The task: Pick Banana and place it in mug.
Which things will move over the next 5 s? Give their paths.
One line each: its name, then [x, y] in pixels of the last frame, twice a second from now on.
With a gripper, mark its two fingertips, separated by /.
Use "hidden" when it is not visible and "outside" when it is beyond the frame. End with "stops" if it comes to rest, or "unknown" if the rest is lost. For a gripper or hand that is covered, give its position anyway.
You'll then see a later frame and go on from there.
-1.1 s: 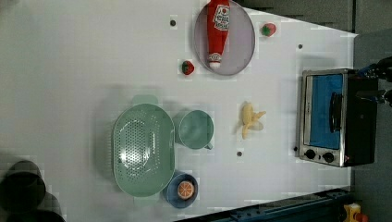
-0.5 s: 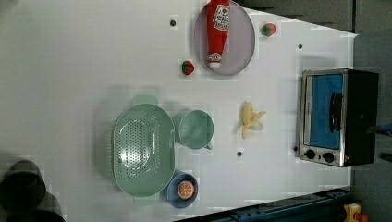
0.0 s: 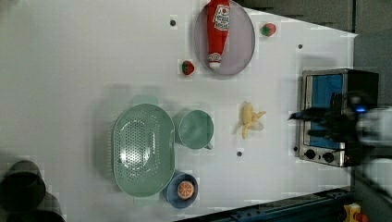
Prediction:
peeled yellow toy banana: [250, 119] [250, 119] [250, 119] [267, 117] [297, 112] [326, 108] [345, 117] [290, 132] [261, 132] [233, 132] [206, 132]
black two-finger gripper: [288, 118]/[307, 132] [257, 122]/[275, 127] [245, 122]/[257, 124] [255, 122]/[262, 123] [281, 118]/[289, 119] [308, 114]/[315, 115] [323, 126]/[330, 128] [268, 141]/[274, 143] [242, 136]/[253, 142] [218, 131]/[233, 140] [195, 125]/[215, 138]

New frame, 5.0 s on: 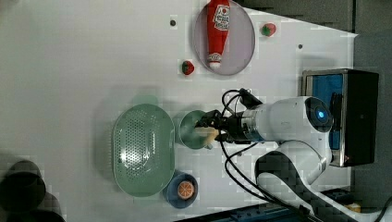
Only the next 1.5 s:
peeled yellow toy banana: [208, 132] [190, 126] stops
black two-finger gripper: [195, 126]/[215, 139] [203, 118]/[226, 133] [266, 104]/[286, 127] [343, 99]/[355, 132]

